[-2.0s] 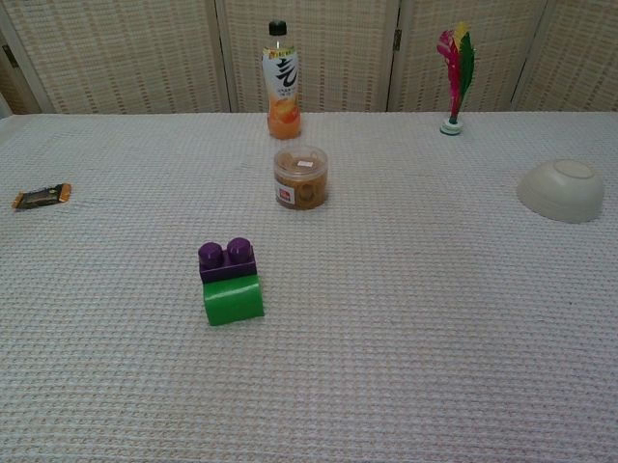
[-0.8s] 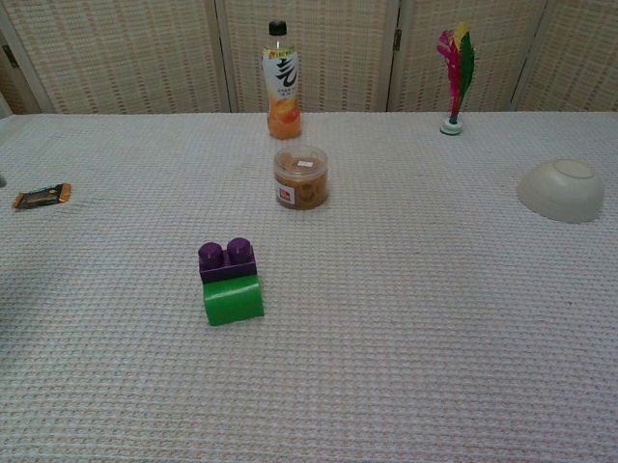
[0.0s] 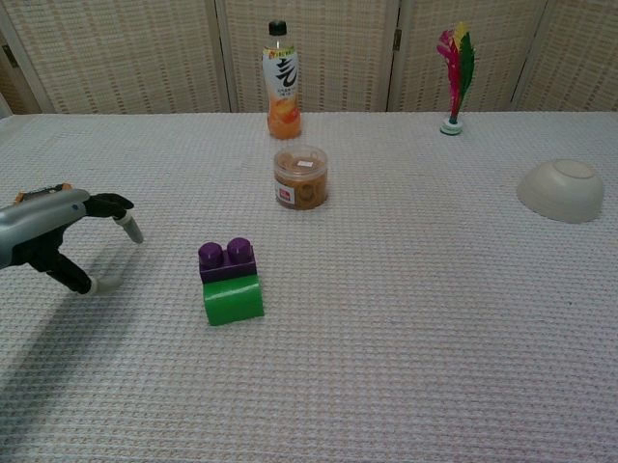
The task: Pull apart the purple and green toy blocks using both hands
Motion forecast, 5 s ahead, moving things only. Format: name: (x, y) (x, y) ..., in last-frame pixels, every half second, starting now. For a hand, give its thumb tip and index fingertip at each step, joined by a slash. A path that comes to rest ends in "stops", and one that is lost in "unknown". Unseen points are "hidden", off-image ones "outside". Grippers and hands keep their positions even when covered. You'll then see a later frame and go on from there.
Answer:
purple toy block: (227, 260) (227, 260) (227, 260) (228, 259) (225, 256) (216, 230) (216, 166) (224, 128) (239, 126) (256, 129) (265, 146)
green toy block: (232, 292) (232, 292) (232, 292) (232, 291) (228, 289) (223, 265) (230, 206) (241, 171) (256, 170) (271, 174) (277, 191)
left robot hand: (121, 280)/(141, 241) (159, 272)/(174, 235) (197, 274)/(206, 236) (215, 275)/(218, 243) (214, 275)/(213, 245) (205, 250)/(203, 219) (206, 192)/(201, 157) (215, 157)/(207, 119) (230, 155)/(222, 117) (246, 158)/(238, 119) (254, 174)/(247, 134)
right robot hand: outside outside outside outside outside outside outside (462, 210)/(414, 140) (390, 193)/(350, 134) (354, 199)/(320, 143) (330, 208)/(305, 149)

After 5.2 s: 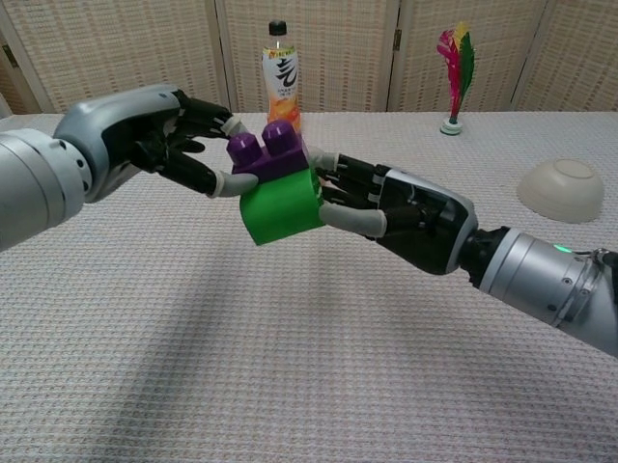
purple toy block: (268, 153) (280, 146) (290, 136) (296, 134) (290, 90) (227, 130) (201, 219) (203, 248) (208, 251) (213, 253) (213, 253)
green toy block: (280, 198) (284, 191) (291, 182) (293, 182) (312, 188) (361, 177) (468, 215) (492, 238) (456, 233) (410, 223) (415, 225)
left robot hand: (258, 180)/(251, 140) (270, 168)/(263, 129) (281, 155)/(272, 117) (287, 152)/(276, 114) (281, 111)/(269, 71) (217, 148)/(212, 109) (193, 233)/(193, 200) (194, 259)/(197, 229) (177, 235)/(188, 185) (154, 203)/(176, 126) outside
right robot hand: (320, 212)/(298, 151) (312, 216)/(297, 154) (309, 213)/(295, 156) (300, 214)/(296, 160) (321, 221)/(316, 164) (378, 211)/(362, 137) (487, 243)/(448, 186) (511, 264)/(469, 213) (531, 245)/(484, 174) (557, 218)/(500, 122) outside

